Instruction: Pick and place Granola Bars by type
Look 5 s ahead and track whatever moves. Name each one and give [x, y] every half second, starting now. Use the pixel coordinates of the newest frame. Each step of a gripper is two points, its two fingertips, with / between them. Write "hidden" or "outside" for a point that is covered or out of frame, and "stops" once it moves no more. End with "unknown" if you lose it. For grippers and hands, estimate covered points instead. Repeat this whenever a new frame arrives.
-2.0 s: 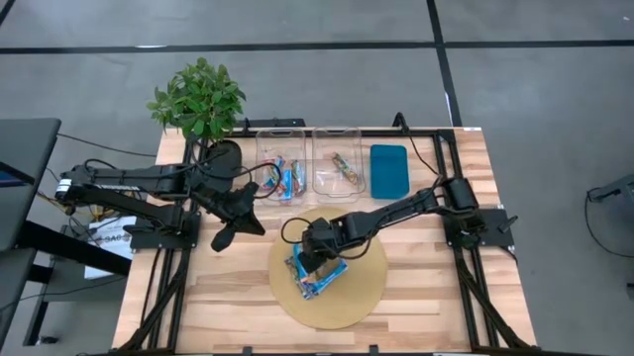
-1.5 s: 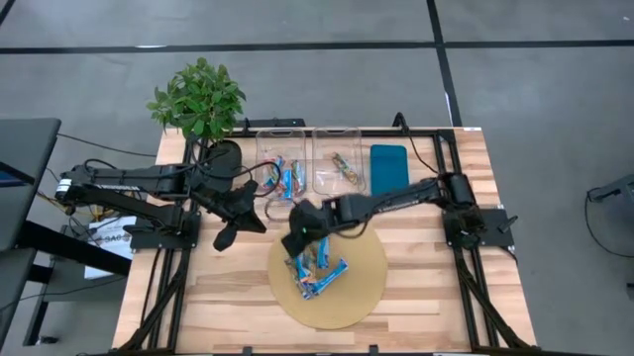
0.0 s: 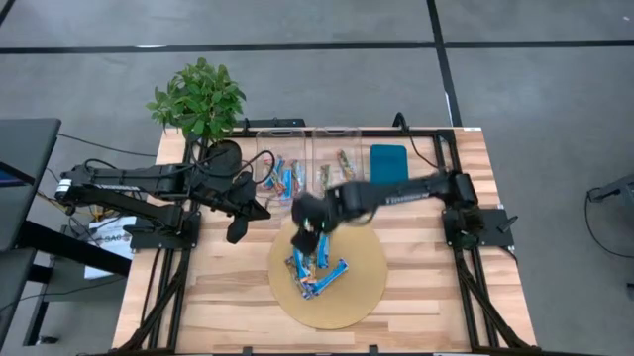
light blue and brown granola bar: [300, 262] hidden hidden hidden hidden hidden hidden [334, 170] stops
robot's left gripper: [271, 216]/[271, 217] [270, 217]/[270, 218] [269, 219]/[269, 220] [269, 219]/[269, 220] [269, 219]/[269, 220] [270, 218]/[269, 219] [274, 203]/[274, 204] [277, 192]/[277, 193] [277, 201]/[277, 201] [272, 215]/[272, 216] [271, 216]/[271, 216]
robot's right gripper: [304, 234]/[314, 222] [308, 276]/[318, 267] [296, 271]/[306, 263] [295, 270]/[302, 264] [300, 265]/[302, 263] [293, 243]/[293, 243] [323, 171]/[323, 171] [338, 153]/[341, 150] [310, 196]/[319, 184] [305, 255]/[316, 244] [304, 270]/[316, 262]

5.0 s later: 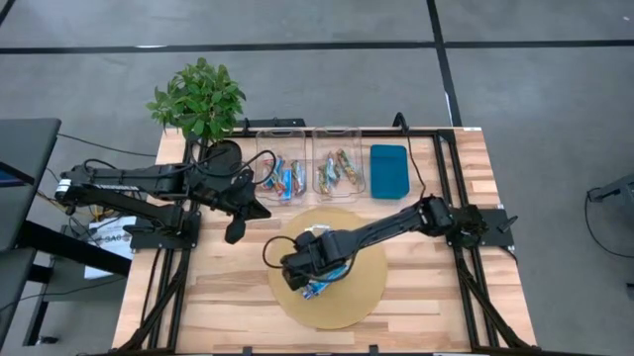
golden-brown granola bar: hidden [309, 260] [309, 260] hidden hidden hidden hidden [341, 168] stops
robot's left gripper: [271, 216]/[271, 216] [271, 216]/[271, 216] [271, 215]/[271, 216] [271, 215]/[271, 216] [271, 215]/[271, 216] [272, 213]/[272, 214] [274, 209]/[274, 210] [274, 208]/[274, 208] [278, 207]/[278, 208] [291, 219]/[291, 220] [293, 229]/[294, 230]
robot's right gripper: [304, 270]/[316, 262] [305, 269]/[316, 261] [307, 268]/[317, 261] [310, 262]/[311, 261] [302, 240]/[303, 240] [329, 178]/[330, 177] [338, 156]/[341, 152] [326, 166]/[333, 154] [347, 220]/[351, 207] [367, 258]/[365, 243] [355, 269]/[348, 257]

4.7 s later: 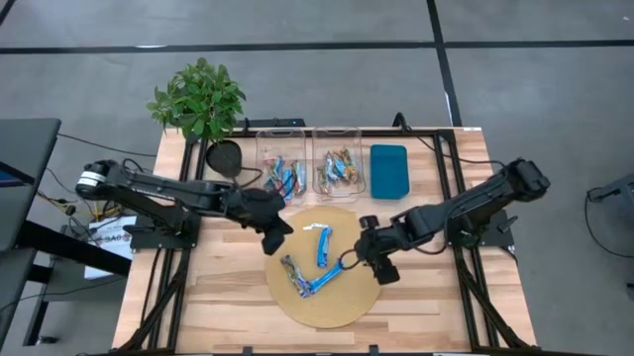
blue granola bar: [327, 276] [327, 276] [329, 275] [328, 267] [329, 226] hidden [382, 172] [384, 177] stops
robot's left gripper: [293, 229]/[294, 230] [293, 230]/[294, 231] [295, 231]/[296, 232] [296, 231]/[296, 232] [297, 231]/[297, 231] [301, 229]/[301, 230] [303, 228]/[303, 229] [302, 228]/[303, 229] [303, 224]/[303, 225] [301, 229]/[301, 229] [318, 240]/[320, 241]
robot's right gripper: [364, 264]/[359, 250] [348, 271]/[341, 260] [340, 277]/[333, 267] [336, 268]/[333, 262] [326, 246]/[326, 244] [366, 171]/[367, 170] [391, 172]/[393, 171] [383, 175]/[390, 169] [356, 200]/[364, 192] [345, 218]/[354, 210] [363, 203]/[370, 193]

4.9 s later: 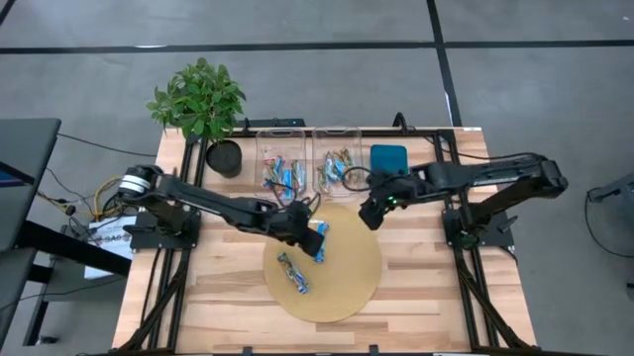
blue granola bar: [320, 242] [320, 242] [320, 242] [326, 229] [332, 217] [338, 201] [345, 185] [345, 181] [346, 177] stops
robot's left gripper: [315, 238]/[316, 239] [312, 236]/[322, 239] [314, 243]/[324, 245] [319, 246]/[320, 246] [334, 223]/[334, 223] [341, 191]/[342, 191] [349, 188]/[349, 188] [345, 184]/[346, 185] [349, 181]/[349, 181] stops
robot's right gripper: [361, 206]/[369, 196] [367, 198]/[373, 188] [367, 198]/[372, 188] [368, 198]/[372, 187] [373, 189]/[379, 179] [354, 177]/[356, 171] [343, 179]/[346, 170] [352, 162]/[357, 154] [347, 169]/[349, 162] [342, 175]/[343, 168] [341, 172]/[341, 170]

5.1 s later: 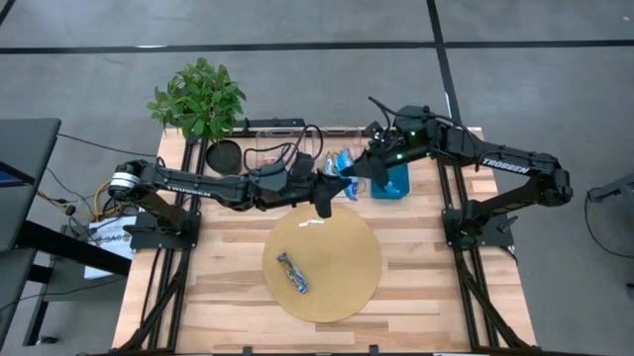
blue granola bar: [348, 175] hidden hidden [385, 163] stops
dark blue and brown granola bar: [292, 273] [292, 273] [292, 273] [292, 273] [292, 273] [292, 273] [292, 273] [293, 273] hidden hidden [352, 158]
robot's left gripper: [350, 179]/[351, 180] [347, 181]/[351, 187] [347, 183]/[352, 189] [342, 208]/[344, 217] [285, 259]/[283, 271] [290, 267]/[286, 278] [295, 267]/[290, 278] [296, 269]/[290, 279] [304, 272]/[304, 274] [339, 230]/[339, 230] [348, 169]/[348, 169]
robot's right gripper: [341, 172]/[341, 170] [373, 172]/[374, 171] [396, 140]/[399, 138] [388, 143]/[398, 135] [378, 167]/[384, 155] [369, 192]/[372, 179] [379, 231]/[376, 216] [379, 230]/[376, 216] [379, 229]/[376, 215] [374, 203]/[379, 191] [382, 158]/[388, 152]

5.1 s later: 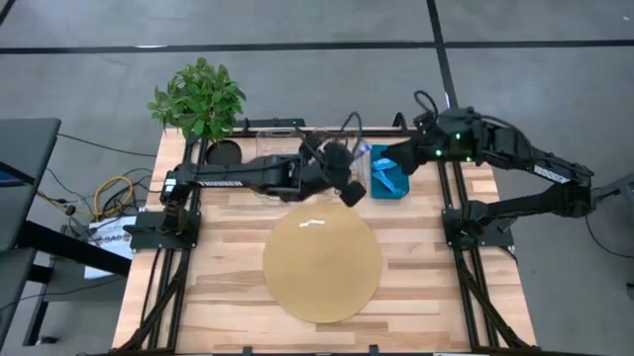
dark blue and brown granola bar: [352, 158] [356, 147] [363, 150] [372, 157] [378, 162] [383, 167] stops
robot's left gripper: [351, 161]/[351, 161] [358, 150]/[358, 150] [361, 153]/[361, 153] [356, 150]/[361, 156] [351, 148]/[361, 160] [354, 154]/[363, 166] [356, 164]/[361, 173] [349, 178]/[352, 184] [346, 183]/[348, 188] stops
robot's right gripper: [381, 155]/[387, 150] [359, 153]/[362, 147] [357, 148]/[359, 145] [362, 154]/[363, 153] [394, 136]/[397, 135] [403, 134]/[409, 130] [391, 153]/[400, 142] [401, 189]/[403, 177] [402, 198]/[401, 186] [400, 213]/[397, 200] [400, 218]/[397, 203]

